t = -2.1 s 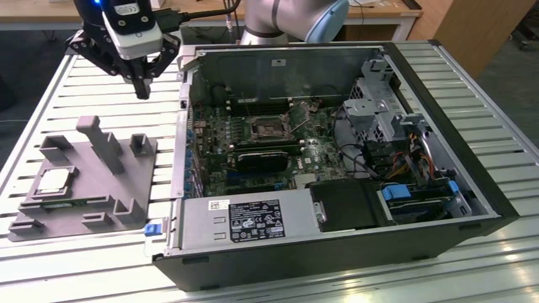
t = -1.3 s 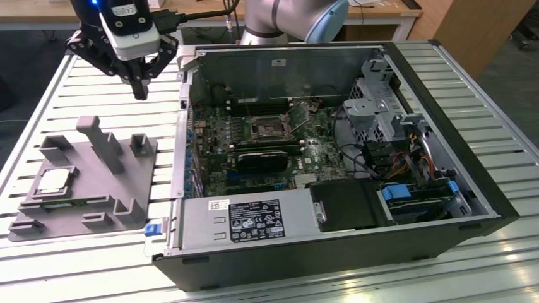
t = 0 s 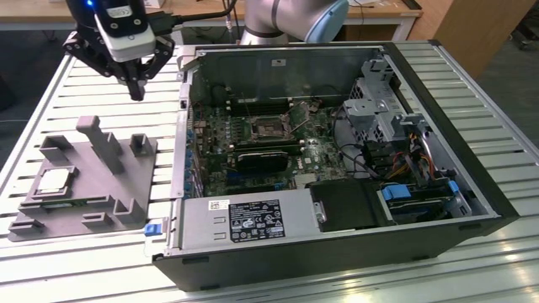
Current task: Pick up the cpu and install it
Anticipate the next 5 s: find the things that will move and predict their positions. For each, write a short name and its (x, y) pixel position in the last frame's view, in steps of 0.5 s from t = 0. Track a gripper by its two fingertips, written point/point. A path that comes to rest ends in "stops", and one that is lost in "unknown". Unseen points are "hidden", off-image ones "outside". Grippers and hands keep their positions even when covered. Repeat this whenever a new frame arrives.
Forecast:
gripper: (144, 107)/(143, 107) (142, 108)/(142, 108) (140, 108)/(140, 108) (138, 108)/(138, 108) (136, 109)/(135, 109) (133, 109)/(133, 109) (131, 110)/(131, 110) (129, 110)/(128, 110) (127, 111)/(126, 111) stops

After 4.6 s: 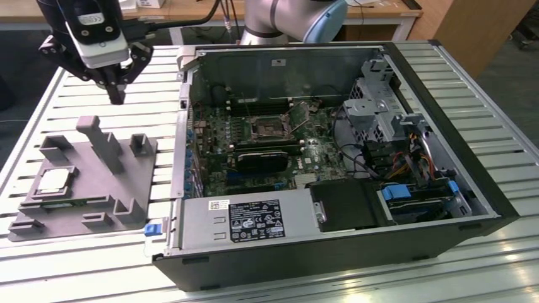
gripper: (124, 111)/(124, 111) (123, 112)/(122, 112) (121, 112)/(121, 112) (119, 112)/(118, 112) (115, 113)/(114, 113) (106, 115)/(106, 115) (96, 116)/(95, 116) (90, 116)/(90, 116) (86, 117)/(86, 117) (81, 118)/(80, 118) (75, 120)/(75, 120)

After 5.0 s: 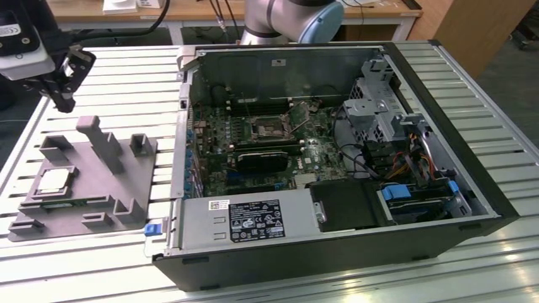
gripper: (75, 120)/(75, 120) (71, 121)/(70, 121) (67, 122)/(66, 122) (63, 123)/(63, 123) (58, 124)/(58, 124) (51, 126)/(50, 126) (46, 128)/(46, 128) (41, 129)/(41, 129) (34, 130)/(33, 130) (28, 131)/(27, 131) (21, 132)/(21, 132)

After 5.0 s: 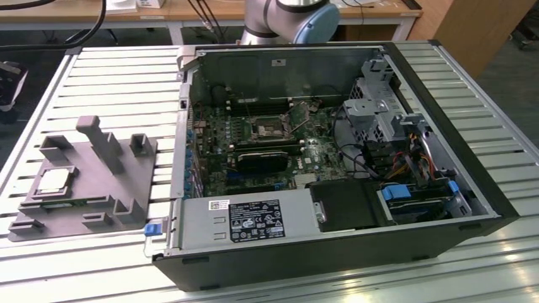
gripper: (21, 132)/(21, 132) (18, 132)/(17, 132) (17, 133)/(17, 133) (18, 134)/(17, 134) (21, 138)/(20, 138) (23, 140)/(23, 140) (25, 144)/(24, 144) (33, 149)/(21, 149) (41, 153)/(17, 154) (50, 155)/(14, 157) (56, 157)/(11, 159)

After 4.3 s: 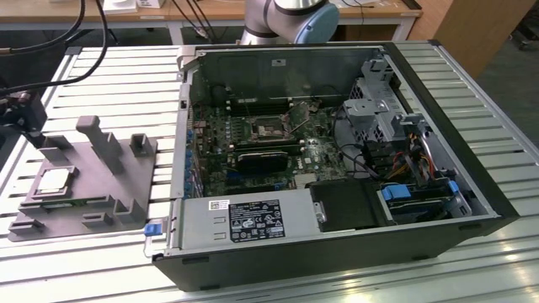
gripper: (47, 154)/(15, 156) (54, 156)/(11, 158) (58, 159)/(12, 161) (61, 162)/(16, 164) (63, 164)/(19, 167) (65, 167)/(21, 170) (68, 170)/(24, 173) (70, 173)/(27, 175) (73, 175)/(30, 178) (75, 178)/(33, 180) (77, 180)/(36, 182)

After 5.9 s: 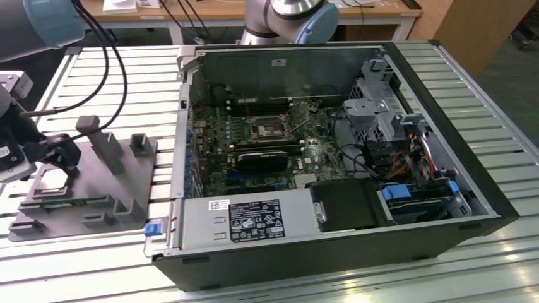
gripper: (79, 182)/(39, 185) (81, 184)/(41, 187) (79, 185)/(43, 187) (79, 186)/(44, 188) (77, 187)/(46, 189) (75, 187)/(49, 189) (75, 187)/(50, 189) (74, 187)/(49, 188) (72, 185)/(47, 186) stops

